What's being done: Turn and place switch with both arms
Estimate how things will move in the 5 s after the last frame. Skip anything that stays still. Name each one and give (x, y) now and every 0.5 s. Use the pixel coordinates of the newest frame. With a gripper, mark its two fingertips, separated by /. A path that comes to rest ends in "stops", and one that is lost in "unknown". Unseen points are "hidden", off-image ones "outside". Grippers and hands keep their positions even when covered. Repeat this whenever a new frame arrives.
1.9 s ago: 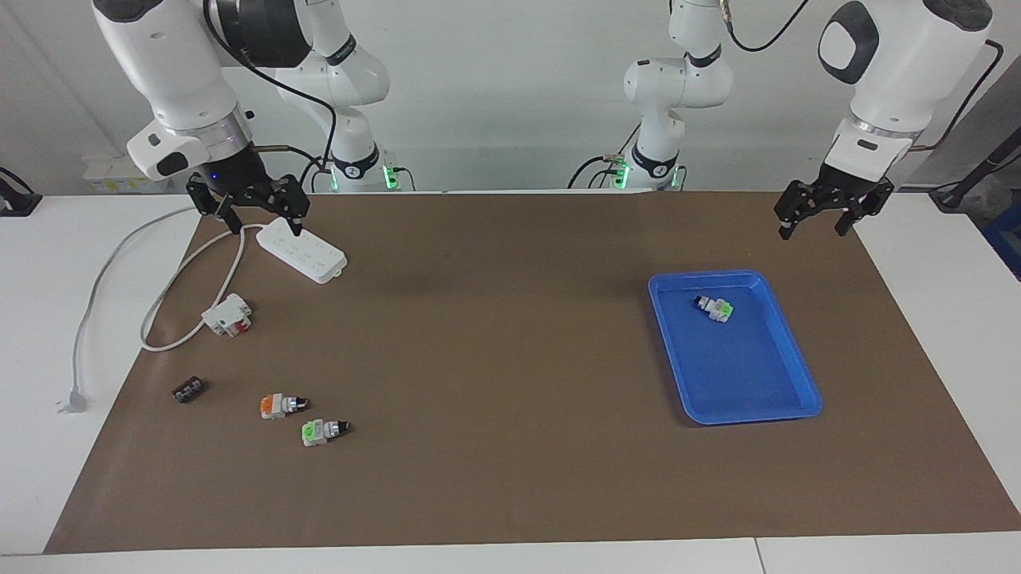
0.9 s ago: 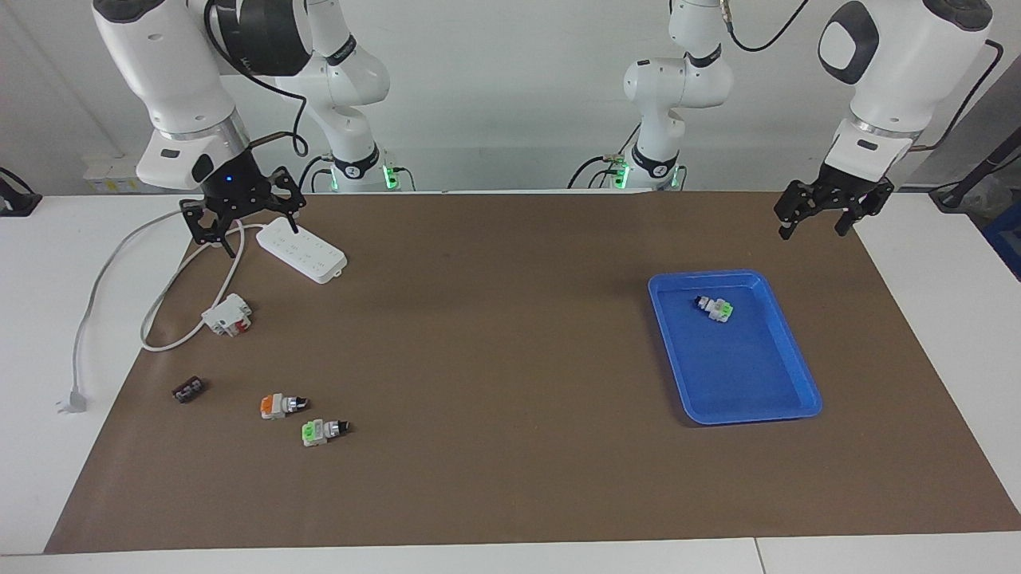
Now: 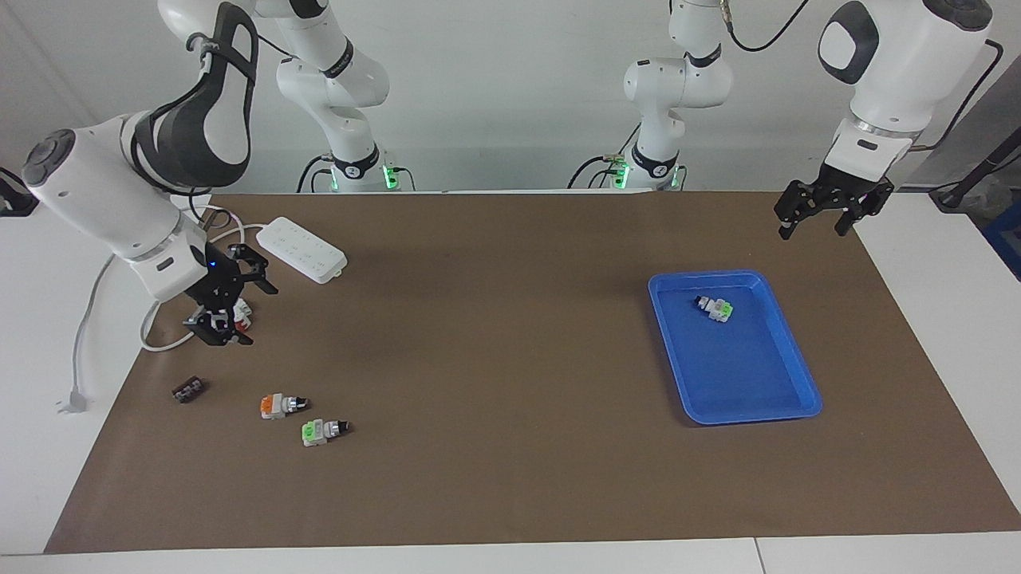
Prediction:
selector switch with orange end: (282, 407) (282, 407) (282, 407) (282, 407) (282, 407) (282, 407) (282, 405) (282, 403) (287, 399) (305, 377) (383, 331)
robot's right gripper: (251, 340)/(275, 294) (250, 378)/(261, 332) (259, 406)/(266, 362) (257, 426)/(263, 383) (266, 433)/(271, 391) (275, 430)/(279, 389) (278, 422)/(282, 393) (279, 420)/(282, 398) (280, 417)/(283, 397) (310, 383)/(310, 364) (383, 341)/(382, 322)

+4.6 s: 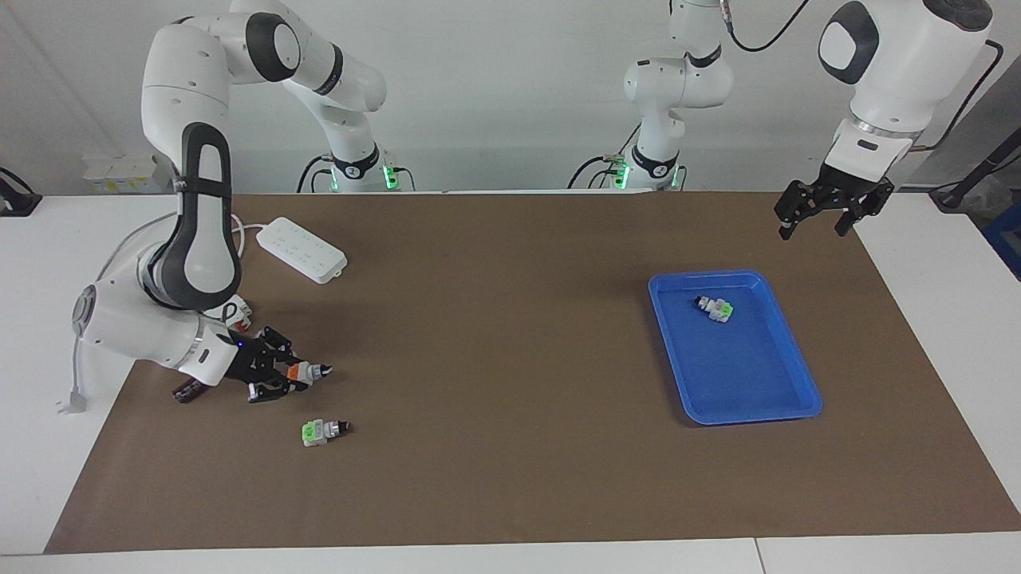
selector switch with orange end: (308, 373) (399, 322) (446, 311) (559, 270) (567, 249) (570, 236) (567, 231) (561, 229) stops
robot's left gripper: (787, 235)/(840, 231) (781, 235)/(834, 231) (722, 231)/(778, 234) (645, 221)/(695, 238) (615, 220)/(654, 245) (604, 220)/(624, 237) (592, 224)/(609, 242) (588, 215)/(603, 234) (579, 212)/(593, 230) (570, 209)/(584, 228) (569, 214)/(581, 232)
robot's right gripper: (319, 374)/(319, 355) (395, 339)/(394, 320) (473, 319)/(473, 300) (554, 290)/(556, 271) (569, 262)/(571, 244) (566, 251)/(567, 234) (561, 247)/(562, 230) stops

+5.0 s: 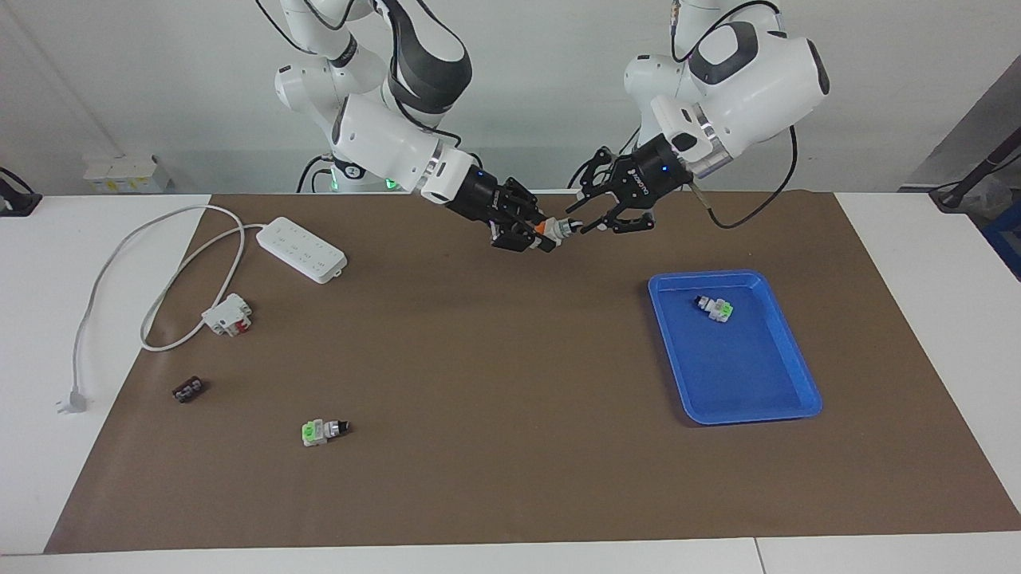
selector switch with orange end: (555, 230) (553, 230) (551, 230) (550, 230) (544, 232) (541, 234) (541, 234) (542, 234) (542, 235) (542, 236) (552, 250)
robot's left gripper: (569, 214)/(581, 232) (569, 217)/(576, 227) (571, 219)/(574, 224) (565, 219)/(568, 224) (557, 220)/(561, 224) (555, 221)/(559, 224) (555, 223)/(559, 224) (557, 225)/(559, 224) (557, 227)/(558, 224) (556, 228)/(557, 225) (567, 240)/(568, 237)

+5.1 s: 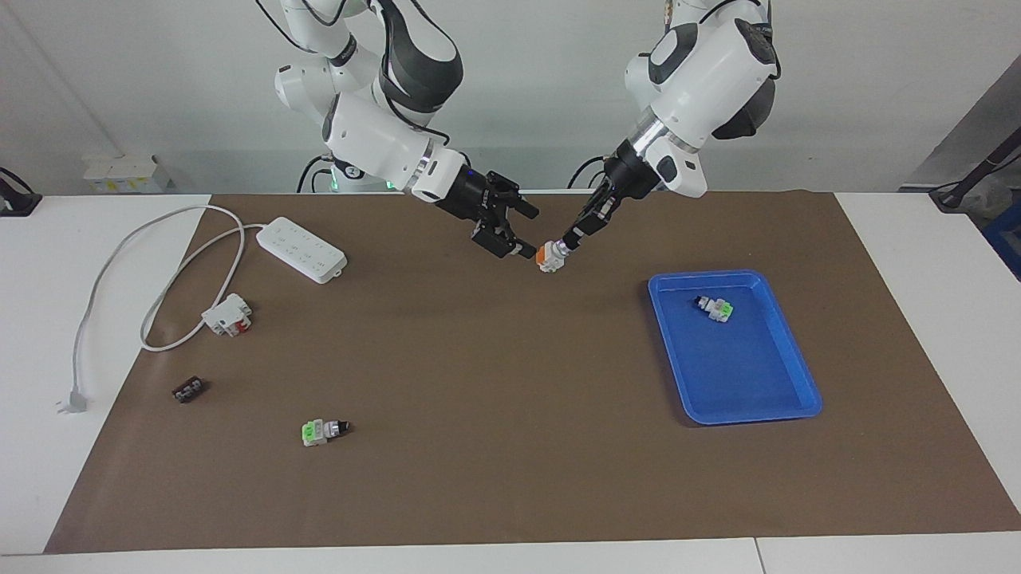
selector switch with orange end: (554, 254) (594, 272) (646, 286) (687, 298) (697, 318) (682, 309) stops
robot's left gripper: (568, 241)/(569, 238) (592, 255)/(594, 253) (663, 275)/(667, 274) (702, 287)/(706, 287) (704, 296)/(724, 295) (707, 289)/(740, 288) (727, 241)/(764, 240) (742, 225)/(789, 226) (742, 228)/(796, 230) (740, 239)/(796, 241) (743, 239)/(799, 240)
robot's right gripper: (536, 253)/(538, 218) (501, 271)/(504, 237) (459, 287)/(463, 255) (420, 295)/(431, 261) (394, 298)/(414, 262) (343, 307)/(385, 274) (294, 306)/(354, 288) (265, 278)/(325, 274) (247, 236)/(306, 241) (249, 224)/(307, 229) (249, 220)/(307, 221)

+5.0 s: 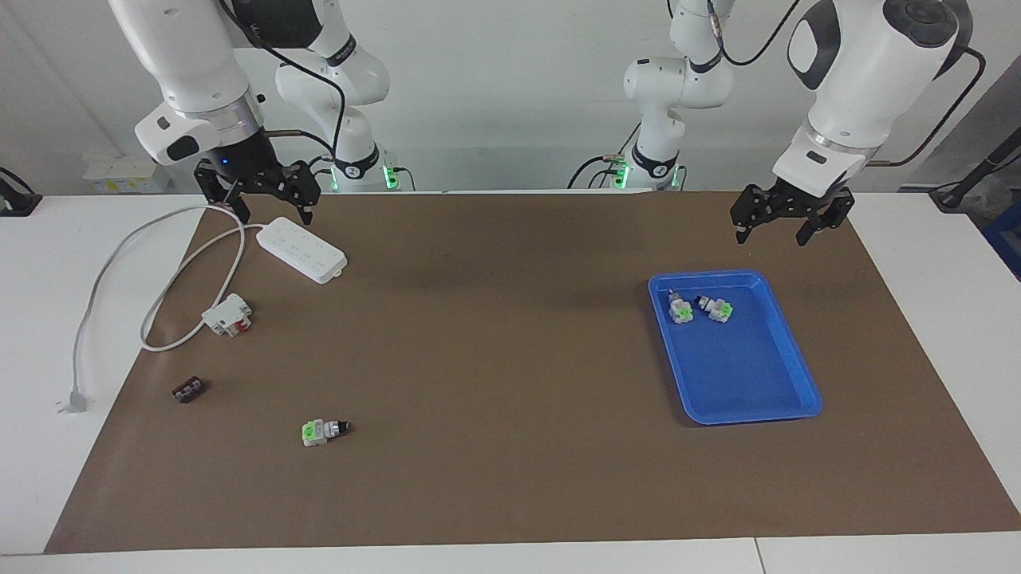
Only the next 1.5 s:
robot's left gripper: (743, 239)/(799, 240) (753, 241)/(809, 241) (764, 242)/(820, 241) (762, 242)/(817, 241)

